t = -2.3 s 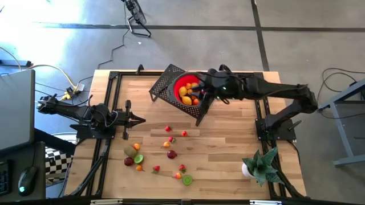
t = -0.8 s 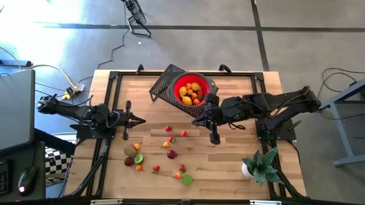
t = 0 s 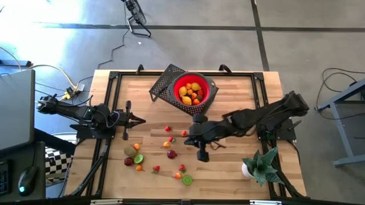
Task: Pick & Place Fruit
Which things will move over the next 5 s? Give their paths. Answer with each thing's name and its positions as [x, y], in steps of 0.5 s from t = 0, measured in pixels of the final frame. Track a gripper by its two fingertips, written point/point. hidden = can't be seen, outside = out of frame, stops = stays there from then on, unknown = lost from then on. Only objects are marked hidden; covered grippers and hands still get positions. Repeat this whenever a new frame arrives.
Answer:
robot's right gripper: [186, 143]/[186, 143] [185, 148]/[185, 148] [183, 146]/[183, 146] [182, 152]/[183, 144] [182, 163]/[183, 154] [186, 175]/[186, 164] [188, 180]/[188, 168] [188, 181]/[189, 169] [188, 184]/[188, 170] [186, 186]/[187, 173] [186, 185]/[186, 172]

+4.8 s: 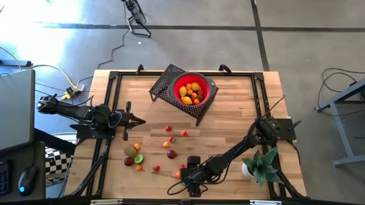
green kiwi half: hidden hidden hidden hidden hidden hidden hidden [186, 125] [190, 92] [192, 82] [192, 88]
robot's right gripper: [186, 186]/[186, 173] [186, 185]/[186, 172] [186, 185]/[187, 173] [186, 184]/[187, 174] [188, 186]/[188, 176] [187, 179]/[188, 170] [183, 163]/[184, 154] [180, 127]/[183, 118] [183, 89]/[187, 82] [192, 84]/[197, 78] [192, 94]/[197, 88]

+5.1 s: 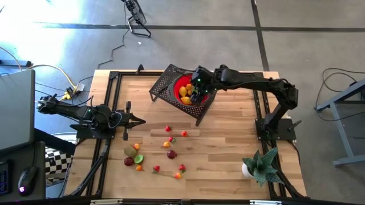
robot's right gripper: [192, 95]/[196, 89] [192, 96]/[196, 89] [192, 94]/[197, 86] [195, 99]/[199, 90] [199, 118]/[201, 109] [201, 125]/[201, 122] [196, 130]/[196, 130] [191, 133]/[192, 133] [189, 135]/[189, 135] [186, 138]/[186, 138] [181, 139]/[181, 139]

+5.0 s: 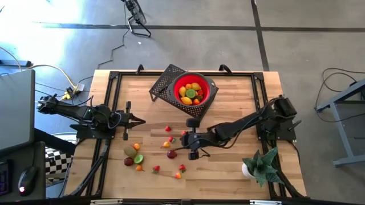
robot's right gripper: [181, 139]/[181, 139] [181, 136]/[181, 136] [185, 137]/[185, 137] [184, 136]/[184, 136] [186, 133]/[186, 133] [186, 136]/[185, 131] stops

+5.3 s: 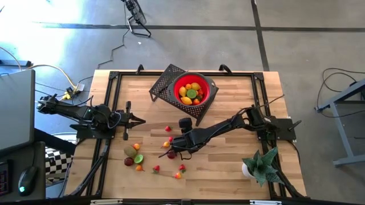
small red strawberry: hidden hidden hidden hidden [178, 113] [180, 97] hidden hidden [182, 94] stops
robot's right gripper: [187, 132]/[186, 130] [186, 131]/[186, 131] [186, 132]/[186, 132] [181, 127]/[181, 127] [180, 114]/[180, 114] [183, 94]/[183, 94] [185, 85]/[185, 85] [185, 89]/[185, 89] [185, 89]/[185, 89] [186, 89]/[188, 85] [183, 113]/[184, 112]

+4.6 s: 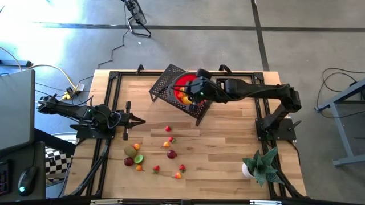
orange-red cherry: [178, 175] [178, 175] [178, 175] [178, 175] [178, 175] [178, 175] [178, 175] [178, 175] [177, 176] [180, 170] [186, 160]
strawberry with green leaves: [182, 168] [182, 168] [182, 168] [182, 168] [182, 168] [182, 168] [182, 168] [182, 168] [182, 168] [185, 164] [190, 157]
dark purple plum: [172, 154] [172, 154] [172, 154] [172, 154] [172, 154] [172, 154] [172, 154] [172, 154] [172, 154] [175, 150] [180, 143]
robot's left gripper: [146, 122]/[146, 122] [146, 122]/[146, 122] [146, 122]/[146, 123] [146, 122]/[146, 123] [147, 123]/[147, 123] [156, 133]/[156, 133] [167, 160]/[167, 160] [173, 176]/[173, 176] [176, 184]/[176, 185] [181, 176]/[181, 176] [189, 163]/[189, 163]
robot's right gripper: [186, 92]/[187, 88] [183, 118]/[184, 117] [188, 133]/[188, 133] [185, 141]/[185, 140] [197, 134]/[197, 134] [207, 128]/[207, 128] [206, 126]/[206, 126] stops

